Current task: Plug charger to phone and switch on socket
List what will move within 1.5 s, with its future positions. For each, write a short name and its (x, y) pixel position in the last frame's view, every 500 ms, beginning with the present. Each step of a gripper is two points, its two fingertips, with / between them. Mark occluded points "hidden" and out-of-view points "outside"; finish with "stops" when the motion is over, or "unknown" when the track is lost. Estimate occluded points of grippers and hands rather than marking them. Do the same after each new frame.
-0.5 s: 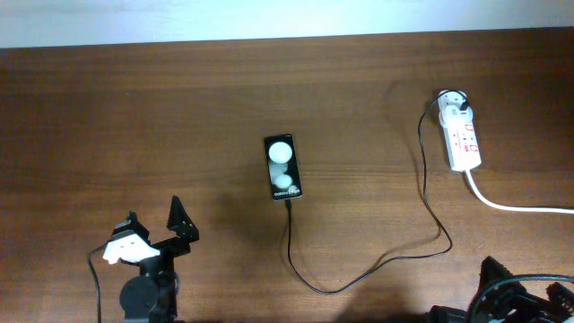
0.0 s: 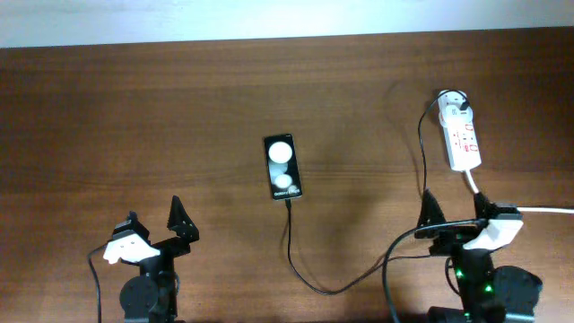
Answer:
robot's right gripper: (429, 191)/(477, 193) (407, 193)/(450, 192) stops

